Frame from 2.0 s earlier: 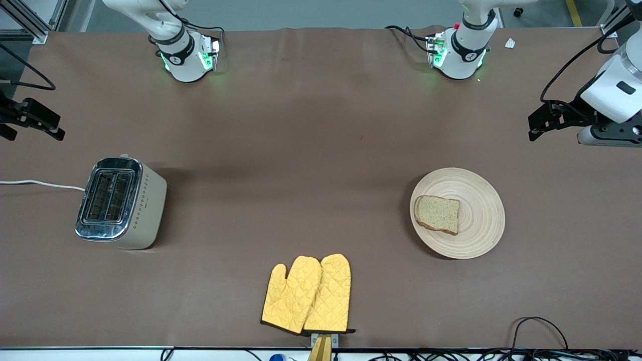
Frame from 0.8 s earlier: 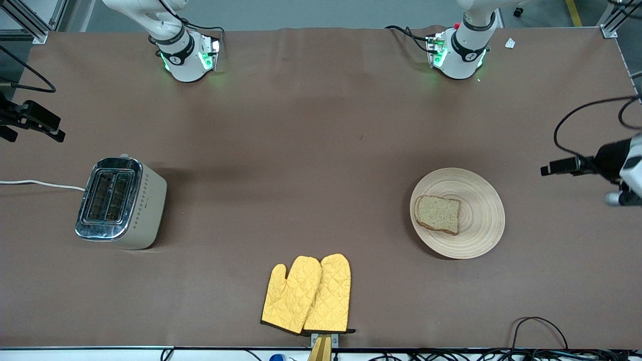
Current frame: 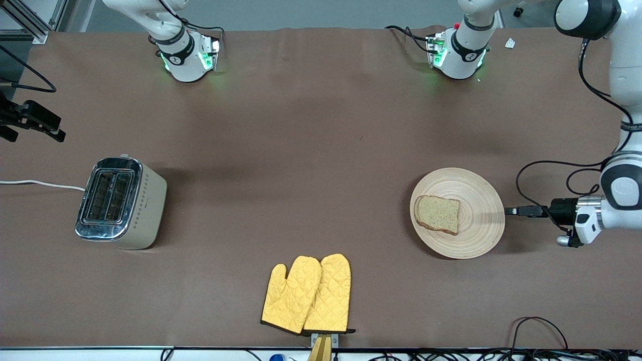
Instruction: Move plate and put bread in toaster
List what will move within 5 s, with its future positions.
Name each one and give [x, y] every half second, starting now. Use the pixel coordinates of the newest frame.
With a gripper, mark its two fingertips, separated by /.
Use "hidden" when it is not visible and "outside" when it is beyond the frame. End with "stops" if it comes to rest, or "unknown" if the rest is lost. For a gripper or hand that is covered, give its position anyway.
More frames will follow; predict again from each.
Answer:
round wooden plate: [457, 213] [457, 213] [456, 213] [441, 214] [392, 211] [323, 209] [295, 206] [267, 203] stops
slice of bread: [437, 214] [437, 214] [436, 214] [420, 217] [370, 213] [303, 212] [277, 210] [251, 208] stops
robot's left gripper: [505, 211]/[517, 212] [490, 217]/[500, 217] [489, 217]/[492, 218] [478, 217]/[480, 218] [429, 214]/[430, 214] [360, 212]/[361, 212] [307, 202]/[309, 203] [300, 199]/[302, 200] [310, 214]/[322, 219] [358, 225]/[374, 234] [420, 231]/[441, 246]
robot's right gripper: [19, 139]/[63, 139] [20, 139]/[64, 139] [20, 139]/[64, 139] [20, 139]/[64, 139] [20, 139]/[64, 139] [48, 166]/[86, 166] [121, 206]/[153, 209] [175, 221]/[202, 227] [212, 213]/[238, 219] [215, 206]/[240, 212] [220, 205]/[237, 209]

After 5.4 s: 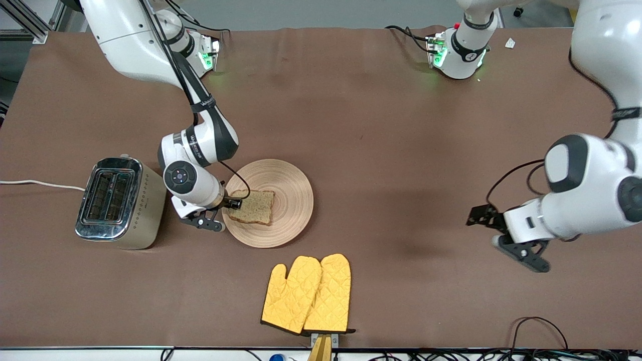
slice of bread: [251, 208] [251, 208] [251, 208] [251, 208] [251, 208] [251, 208] [251, 208] [246, 209] [232, 202] [172, 182] [123, 179]
robot's left gripper: [469, 222]/[497, 239] [527, 195]/[566, 209] [559, 165]/[605, 174] [555, 157]/[601, 165] [550, 153]/[597, 158] [548, 145]/[594, 150] [543, 147]/[585, 147] [541, 149]/[583, 149] [538, 146]/[581, 148] stops
robot's right gripper: [220, 203]/[236, 207] [221, 202]/[237, 206] [226, 201]/[240, 205] [226, 203]/[239, 206] [226, 204]/[237, 207] [230, 204]/[236, 206] [232, 205]/[233, 205] [231, 206]/[232, 206] [217, 194]/[218, 194] [149, 171]/[150, 172] [82, 164]/[83, 164]

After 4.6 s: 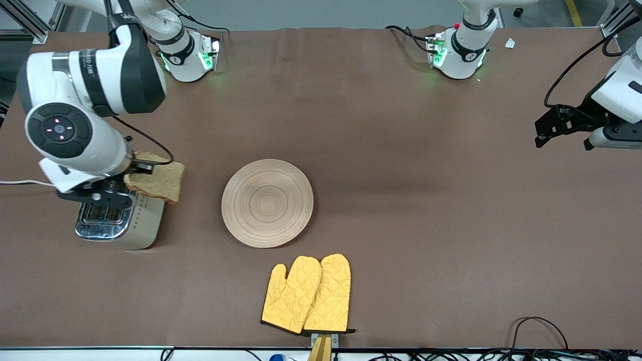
slice of bread: [155, 178] [115, 179] hidden hidden hidden hidden hidden hidden hidden hidden hidden
robot's right gripper: [130, 168]/[131, 168] [82, 167]/[84, 167] [69, 176]/[71, 177] [80, 180]/[82, 180] [89, 182]/[91, 182] [97, 182]/[98, 182] [106, 182]/[107, 182] [117, 181]/[118, 181] [101, 186]/[103, 186] [95, 191]/[97, 191] [88, 192]/[90, 192]

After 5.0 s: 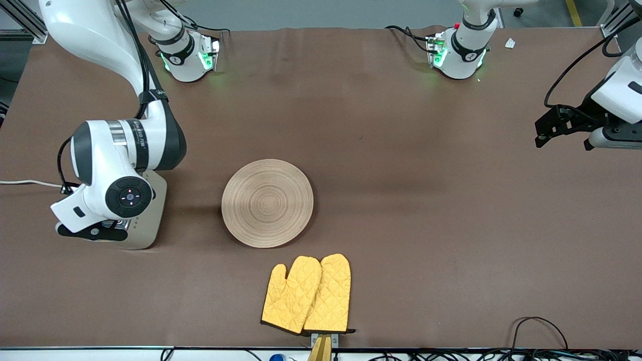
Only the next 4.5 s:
robot's right gripper: [88, 192]/[90, 192] [96, 194]/[97, 194] [103, 192]/[105, 192] [110, 193]/[114, 194] [99, 190]/[128, 196] [92, 183]/[129, 193] [64, 161]/[103, 174] [12, 140]/[53, 145] [22, 144]/[66, 141] [21, 136]/[65, 133]

